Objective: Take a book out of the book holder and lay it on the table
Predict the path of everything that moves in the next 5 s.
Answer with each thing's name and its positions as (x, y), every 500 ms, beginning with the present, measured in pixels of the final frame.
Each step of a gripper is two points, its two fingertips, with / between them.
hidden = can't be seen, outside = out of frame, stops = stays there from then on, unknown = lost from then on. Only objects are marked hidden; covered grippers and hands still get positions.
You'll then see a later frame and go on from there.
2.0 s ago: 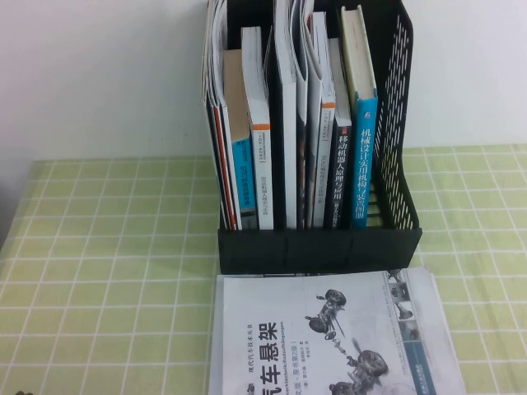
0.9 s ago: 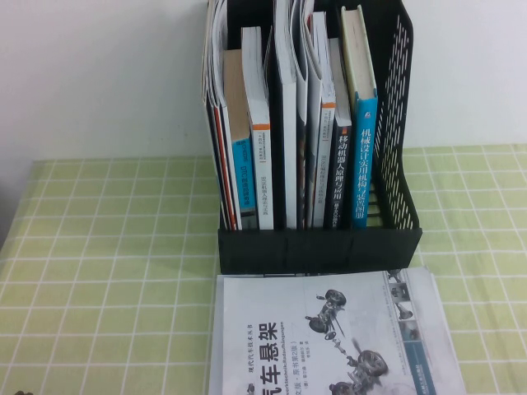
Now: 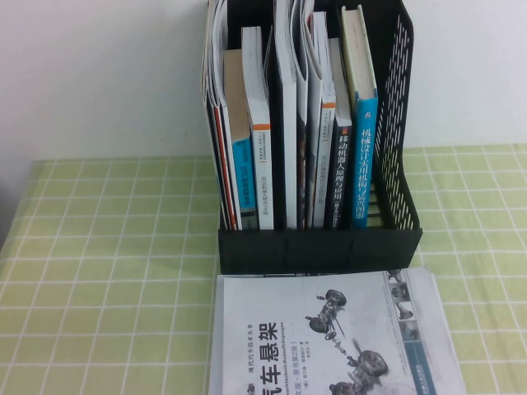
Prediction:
yellow-green book with blue spine: (359, 117) (359, 117) (359, 117) (359, 117) (359, 117) (359, 117) (359, 117) (360, 117) (363, 114) (365, 108) (363, 106)
robot's left gripper: outside outside outside (80, 253)/(80, 253) (195, 119)/(195, 119) (354, 49)/(354, 49) (342, 49)/(342, 49) (344, 56)/(344, 56) (328, 53)/(328, 53) stops
robot's right gripper: outside outside outside outside (524, 153)/(524, 153) (470, 149)/(486, 142) (398, 161)/(421, 151) (358, 112)/(380, 103) (364, 116)/(387, 108) (355, 125)/(377, 116) (339, 113)/(364, 102)

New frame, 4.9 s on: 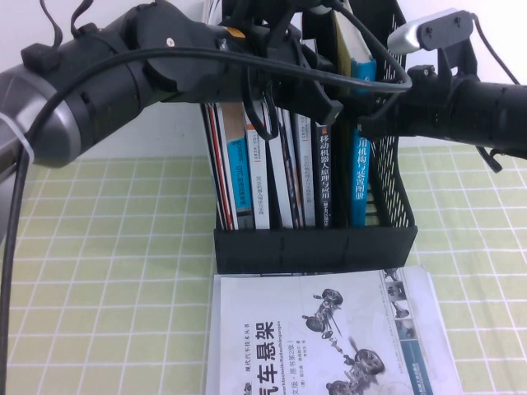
yellow-green book with blue spine: (357, 105) (387, 107) (412, 89) (394, 136) (389, 212) (381, 251) hidden hidden hidden (343, 355) (343, 355)
robot's left gripper: (326, 55)/(326, 55) (325, 51)/(325, 51) (322, 34)/(322, 34) outside outside (49, 41)/(49, 41) (87, 136)/(87, 136) (56, 136)/(56, 136) (89, 162)/(89, 162) (122, 264)/(122, 264) (135, 391)/(136, 391)
robot's right gripper: (336, 120)/(360, 110) (403, 61)/(421, 55) outside outside (434, 175)/(430, 142) (346, 264)/(345, 236) (262, 334)/(260, 308) (239, 382)/(236, 346) outside (255, 330)/(255, 325) (375, 387)/(375, 387)

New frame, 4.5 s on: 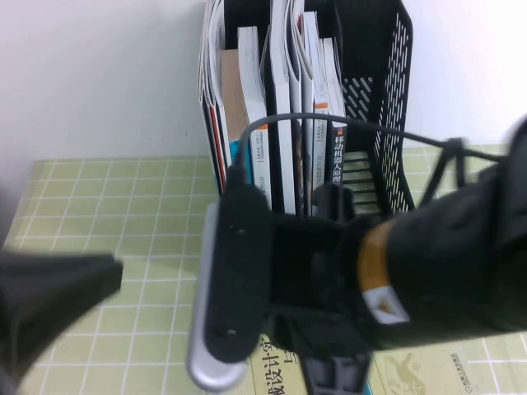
robot's left gripper: (122, 264)/(122, 264) (135, 391)/(136, 391) (139, 377)/(140, 377) (214, 393)/(214, 393) (211, 380)/(211, 380) (208, 376)/(208, 377) (82, 358)/(82, 358) outside stops
robot's right gripper: (255, 330)/(255, 325) (375, 387)/(375, 387) outside outside outside outside outside outside outside outside outside

